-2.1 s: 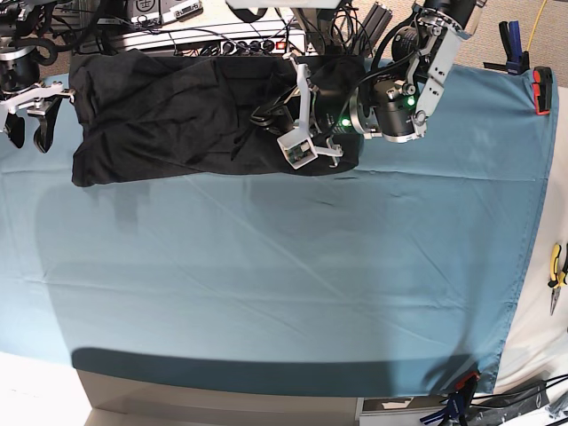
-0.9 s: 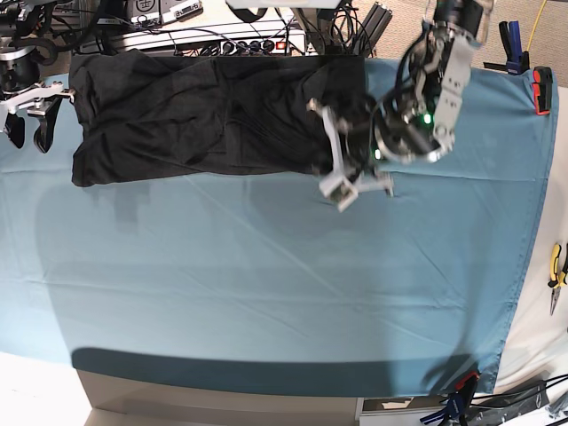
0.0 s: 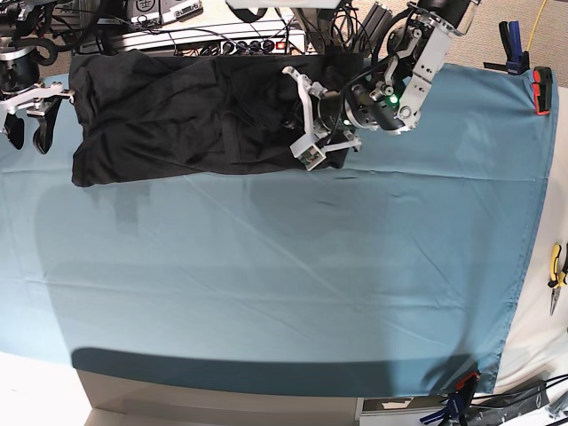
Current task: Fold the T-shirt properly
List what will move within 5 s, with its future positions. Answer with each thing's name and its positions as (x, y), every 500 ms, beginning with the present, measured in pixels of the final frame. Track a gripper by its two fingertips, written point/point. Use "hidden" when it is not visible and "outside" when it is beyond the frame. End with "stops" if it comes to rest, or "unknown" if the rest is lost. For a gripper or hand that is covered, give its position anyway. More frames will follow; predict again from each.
robot's left gripper: (286, 124)/(285, 123) (280, 131)/(280, 130) (270, 116)/(269, 115) (227, 56)/(226, 55) (247, 103)/(246, 102) (288, 149)/(287, 148) (257, 107)/(257, 106) (230, 72)/(229, 71) (270, 127)/(269, 126) (268, 126)/(267, 125) (261, 113)/(260, 112)
robot's right gripper: (53, 143)/(29, 140) (53, 143)/(29, 140) (53, 143)/(29, 140) (66, 149)/(42, 148) (80, 152)/(56, 151) stops

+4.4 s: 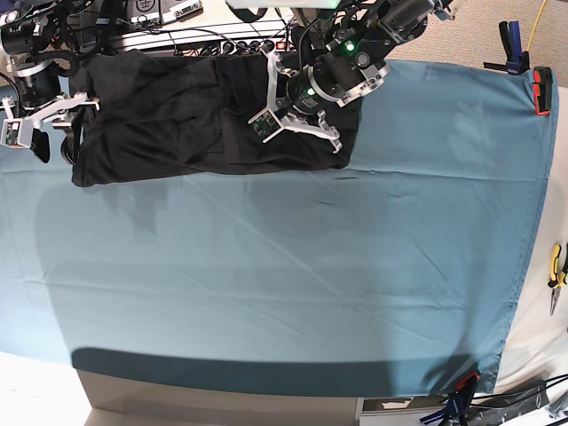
black T-shirt with colorful line print: (211, 113) (211, 112) (211, 112) (211, 112) (211, 112) (211, 112) (212, 112) (213, 112) (215, 112) (225, 111) (245, 110)
robot's left gripper: (268, 126)/(267, 125) (267, 117)/(266, 116) (231, 72)/(230, 71) (251, 127)/(250, 126) (286, 147)/(275, 131) (286, 139)/(275, 122) (285, 139)/(274, 123) (285, 139)/(274, 123) (285, 139)/(274, 123) (311, 168)/(298, 153) (378, 196)/(362, 184)
robot's right gripper: (80, 152)/(56, 152) (80, 153)/(55, 153) (80, 153)/(55, 153) (45, 151)/(22, 143) (70, 147)/(57, 133) (85, 130)/(74, 121) (98, 129)/(85, 120) (110, 132)/(97, 125) (110, 123)/(104, 120) (125, 120)/(124, 119) (154, 132)/(152, 133)

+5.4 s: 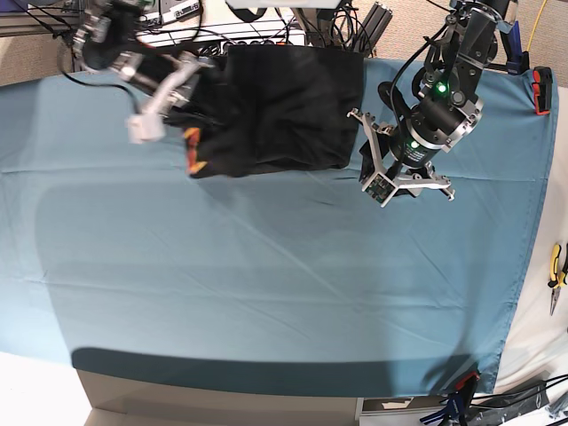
black T-shirt with colorful line print: (274, 109) (281, 109) (284, 110) (285, 110) (285, 110) (285, 110) (285, 110) (291, 109) (304, 106) stops
robot's right gripper: (234, 110)/(232, 111) (281, 114)/(279, 116) (303, 120)/(300, 122) (316, 118)/(313, 120) (333, 116)/(322, 126) (303, 143)/(302, 144) (223, 153)/(223, 153) (242, 110)/(241, 111) (284, 100)/(284, 100) (271, 118)/(270, 118) (287, 97)/(287, 98)

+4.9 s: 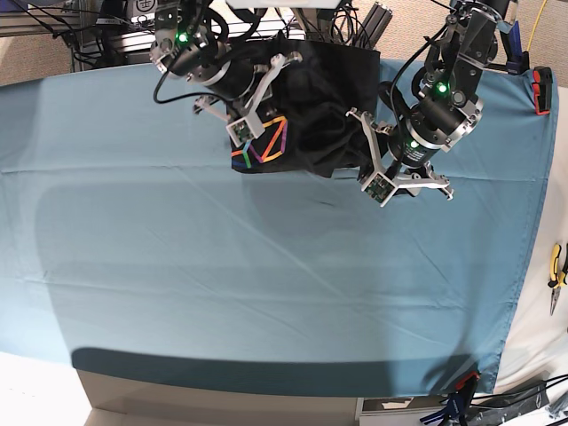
robot's left gripper: (382, 195)/(367, 183) (382, 195)/(367, 183) (382, 195)/(366, 183) (382, 196)/(366, 184) (382, 196)/(366, 184) (382, 196)/(366, 184) (407, 209)/(391, 198) (408, 205)/(392, 195) (406, 201)/(391, 190) stops
robot's right gripper: (284, 102)/(283, 102) (311, 91)/(311, 91) (358, 69)/(357, 70) (276, 141)/(276, 141) (314, 138)/(314, 138) (340, 152)/(340, 153) (308, 170)/(288, 182) (272, 159)/(246, 165) (238, 157)/(210, 158) (259, 155)/(234, 155) (277, 156)/(260, 158)

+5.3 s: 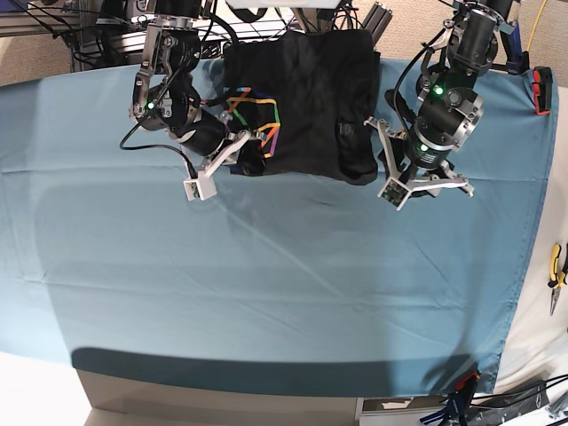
black T-shirt with colorful line print: (303, 106) (303, 106) (303, 106) (303, 106) (303, 107) (303, 109) (304, 112) (307, 124) (307, 135) (307, 142) (307, 149)
robot's left gripper: (411, 197)/(396, 187) (462, 144)/(446, 139) (430, 78)/(404, 65) (368, 63)/(343, 45) (373, 73)/(348, 57) (366, 74)/(362, 72) (368, 81)/(365, 79) (385, 106)/(382, 103) (387, 144)/(384, 142) (362, 186)/(359, 184) (346, 215)/(344, 213)
robot's right gripper: (266, 161)/(263, 162) (265, 161)/(261, 162) (265, 161)/(261, 162) (264, 161)/(261, 162) (264, 161)/(261, 162) (264, 161)/(261, 162) (265, 161)/(262, 162) (254, 175)/(251, 176) (248, 148)/(245, 149) (263, 124)/(260, 125) (310, 103)/(307, 104)

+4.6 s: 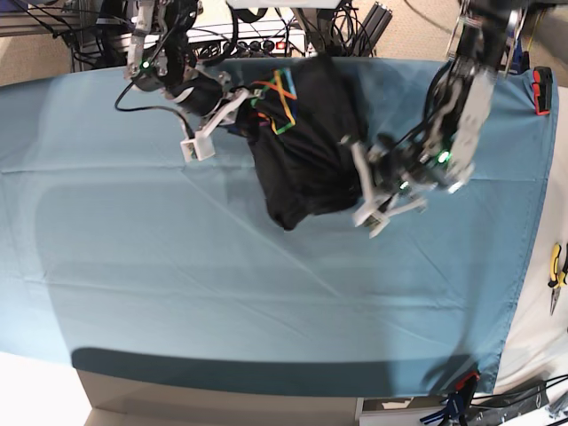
black T-shirt with colorful line print: (307, 144) (306, 150) (306, 156) (305, 162) (316, 165) (308, 162) stops
robot's left gripper: (353, 191)/(351, 189) (350, 214)/(347, 212) (357, 215)/(354, 212) (398, 230)/(378, 216) (424, 235)/(404, 222) (381, 226)/(361, 212) (429, 258)/(418, 254) (373, 162)/(372, 161) (322, 129)/(321, 129) (303, 119)/(303, 119) (328, 118)/(328, 118)
robot's right gripper: (267, 122)/(264, 123) (308, 103)/(305, 104) (268, 124)/(265, 125) (217, 166)/(192, 169) (215, 182)/(192, 184) (216, 175)/(193, 177) (235, 181)/(213, 188) (284, 202)/(284, 203) (288, 213)/(288, 213) (297, 217)/(296, 217) (286, 232)/(285, 232)

